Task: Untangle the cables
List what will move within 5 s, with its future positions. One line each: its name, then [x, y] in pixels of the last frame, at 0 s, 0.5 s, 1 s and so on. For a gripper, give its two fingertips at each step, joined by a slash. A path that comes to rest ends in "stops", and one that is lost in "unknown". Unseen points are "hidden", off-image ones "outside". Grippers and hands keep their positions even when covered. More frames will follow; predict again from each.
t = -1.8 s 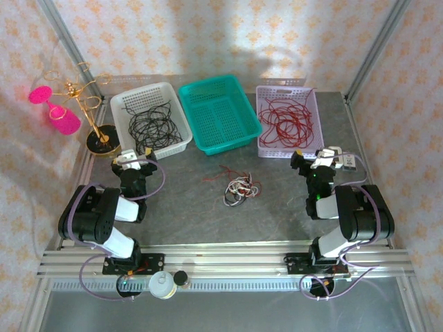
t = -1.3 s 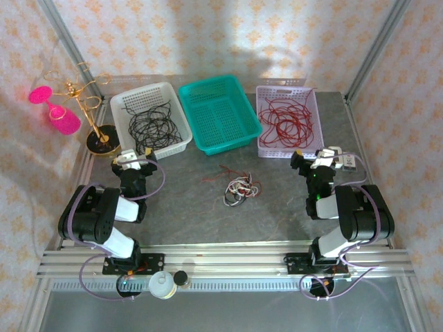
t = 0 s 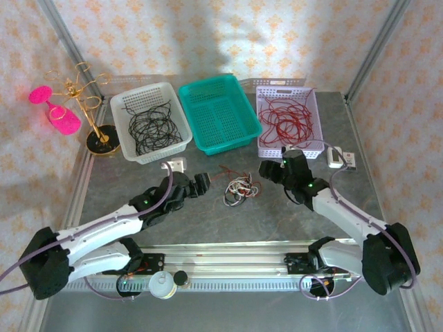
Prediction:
red cable: [231, 177] [231, 177] [231, 177] [231, 177] [230, 178] [226, 174] [223, 161] [220, 148] [215, 133] [208, 116] [216, 123]
white cable: [239, 189] [239, 189] [239, 189] [239, 189] [237, 192] [233, 196] [232, 196] [232, 196] [230, 196] [228, 193] [229, 191]
black cable: [236, 194] [236, 194] [236, 194] [236, 194] [235, 195] [234, 196] [234, 195] [234, 195] [232, 193] [230, 190] [228, 188]
tangled bundle of cables: [242, 190] [242, 190] [242, 190] [242, 190] [239, 192] [235, 195] [235, 195] [234, 196] [233, 195] [232, 192] [232, 190]
robot's left gripper: [184, 177]/[204, 174] [202, 185]/[215, 177] [204, 178]/[210, 172] [206, 171]/[206, 171] [211, 165]/[211, 165] [212, 150]/[213, 150] [221, 137]/[221, 137] [210, 113]/[210, 113] [195, 75]/[195, 75] [179, 33]/[179, 33] [198, 42]/[198, 42]
robot's right gripper: [263, 166]/[277, 169] [260, 171]/[271, 173] [260, 173]/[268, 174] [259, 171]/[266, 171] [237, 172]/[247, 168] [225, 180]/[233, 169] [210, 168]/[218, 162] [213, 169]/[221, 165] [216, 172]/[225, 169] [218, 173]/[227, 170] [220, 162]/[231, 158]

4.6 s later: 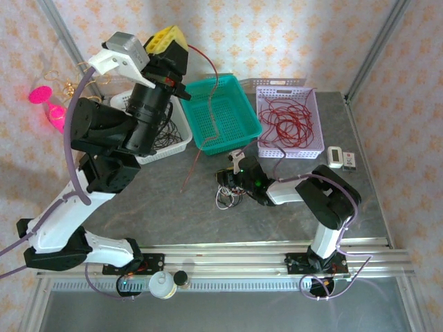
red cable: [207, 113] [218, 125] [227, 137] [229, 142] [233, 136] [262, 87] [302, 77] [294, 102] [289, 117] stops
robot's left gripper: [176, 28]/[176, 28] [204, 50]/[204, 50] [220, 77]/[220, 77] [219, 87]/[219, 87] [212, 89]/[222, 92] [193, 111]/[218, 117] [195, 137]/[217, 141] [211, 152]/[231, 155] [210, 154]/[230, 156] [209, 157]/[228, 159] [209, 171]/[224, 171]
robot's right gripper: [218, 173]/[227, 170] [223, 158]/[235, 153] [244, 146]/[258, 141] [224, 144]/[233, 132] [226, 134]/[226, 134] [279, 78]/[279, 78] [311, 77]/[312, 77] [294, 121]/[295, 121] [290, 116]/[298, 118] [299, 97]/[315, 101] [269, 130]/[283, 132]

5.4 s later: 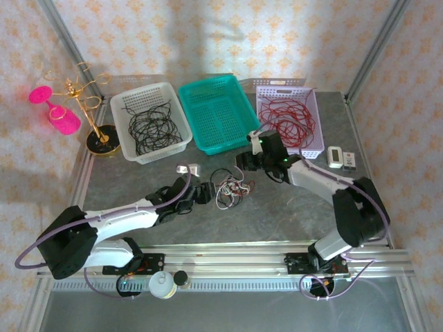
white cable: [230, 188] [230, 188] [230, 188] [229, 189] [228, 188] [228, 183] [228, 178] [227, 174] [226, 166] [223, 146] [219, 123]
robot's left gripper: [201, 187]/[212, 186] [203, 188]/[213, 188] [208, 183]/[221, 185] [231, 165]/[242, 175] [241, 161]/[243, 163] [241, 157]/[241, 157] [240, 152]/[240, 152] [241, 145]/[241, 145] [242, 136]/[242, 136] [225, 97]/[225, 97] [210, 54]/[210, 54]
robot's right gripper: [238, 160]/[249, 157] [231, 168]/[240, 165] [239, 162]/[239, 162] [235, 149]/[235, 149] [229, 147]/[229, 147] [255, 135]/[266, 133] [244, 176]/[252, 165] [230, 169]/[236, 157] [224, 158]/[229, 151] [225, 162]/[230, 160] [226, 162]/[232, 160]

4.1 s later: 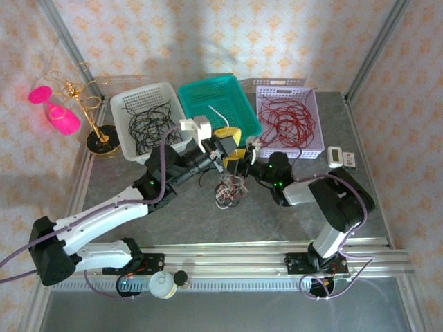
white cable: [226, 164] [222, 141] [219, 118] [215, 95] [208, 106] [203, 110] [201, 103] [208, 88] [221, 103] [224, 128] [222, 133]
black cable: [219, 187] [220, 184] [221, 182] [221, 179] stops
tangled bundle of cables: [230, 190] [231, 186] [233, 182] [235, 178] [237, 176] stops
robot's left gripper: [240, 130]/[240, 130] [223, 90]/[223, 90] [205, 46]/[205, 46] outside [198, 6]/[198, 6] [208, 13]/[208, 13] outside outside [211, 10]/[211, 10] [214, 93]/[214, 93] [205, 108]/[216, 105]
robot's right gripper: [224, 159]/[230, 153] [225, 162]/[230, 160] [226, 162]/[233, 161] [228, 166]/[236, 165] [232, 159]/[242, 157] [233, 150]/[243, 148] [236, 150]/[241, 149] [238, 153]/[243, 152] [240, 156]/[246, 155] [241, 162]/[249, 161] [243, 161]/[253, 161]

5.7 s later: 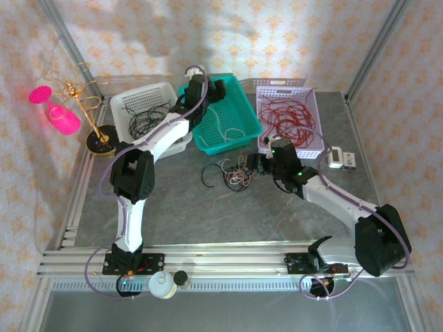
black cable: [222, 177] [222, 177] [222, 177] [222, 177] [222, 177] [222, 177] [222, 177] [222, 176] [222, 172] [222, 168] [222, 159]
robot's left gripper: [196, 88]/[217, 83] [199, 109]/[220, 105] [194, 95]/[218, 91] [192, 103]/[218, 101] [187, 131]/[211, 131] [186, 180]/[202, 176] [197, 193]/[208, 185] [208, 190]/[217, 182] [209, 186]/[209, 186] [206, 173]/[206, 173] [181, 152]/[181, 152]
robot's right gripper: [249, 159]/[260, 159] [247, 161]/[259, 162] [241, 156]/[253, 157] [241, 154]/[253, 155] [244, 157]/[254, 157] [250, 168]/[260, 168] [250, 171]/[260, 171] [250, 172]/[260, 172] [252, 170]/[262, 170] [256, 165]/[267, 165] [253, 170]/[263, 163]

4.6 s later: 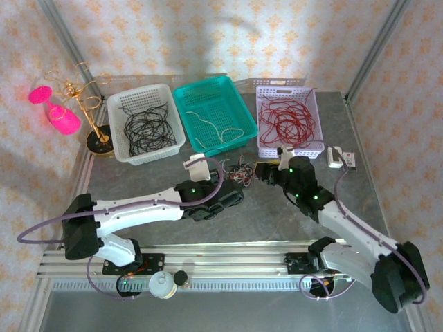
black cable: [222, 167] [222, 157] [222, 146] [224, 135] [231, 121] [216, 87] [200, 63] [205, 65] [195, 73] [152, 79] [145, 108]
tangled bundle of cables: [239, 174] [239, 174] [239, 175] [238, 177] [233, 181] [233, 183] [239, 184] stops
robot's left gripper: [202, 168]/[202, 168] [184, 147]/[184, 147] [197, 123]/[197, 123] [205, 103]/[205, 103] [224, 87]/[224, 87] [197, 29]/[197, 29] [166, 6]/[166, 6] [190, 22]/[190, 22] [166, 23]/[166, 23] [124, 38]/[124, 38] [129, 81]/[129, 81]
robot's right gripper: [257, 164]/[268, 163] [250, 172]/[259, 164] [225, 160]/[231, 147] [208, 156]/[212, 146] [210, 167]/[215, 163] [226, 175]/[234, 172] [239, 181]/[248, 179] [232, 140]/[244, 134] [226, 147]/[236, 142] [234, 159]/[243, 154] [235, 160]/[244, 155]

